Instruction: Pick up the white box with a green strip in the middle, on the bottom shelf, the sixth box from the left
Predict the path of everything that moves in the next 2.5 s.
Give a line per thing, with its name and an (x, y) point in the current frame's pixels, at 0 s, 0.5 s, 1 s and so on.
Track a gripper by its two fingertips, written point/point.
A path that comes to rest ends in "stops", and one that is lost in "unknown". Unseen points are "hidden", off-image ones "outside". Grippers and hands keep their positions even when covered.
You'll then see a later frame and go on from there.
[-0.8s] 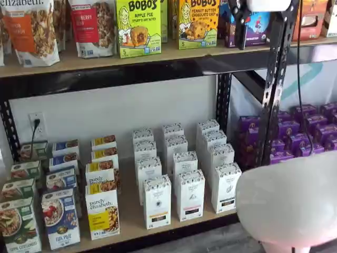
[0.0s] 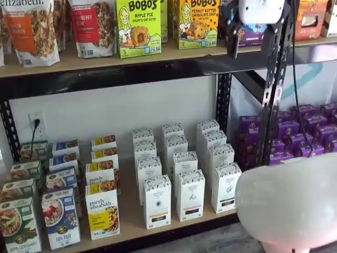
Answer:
white gripper with black fingers: (235, 59)/(271, 56) (223, 94)/(256, 90) (212, 122)/(242, 118) (205, 142)/(233, 138) (206, 158)/(232, 154) (207, 173)/(231, 169)

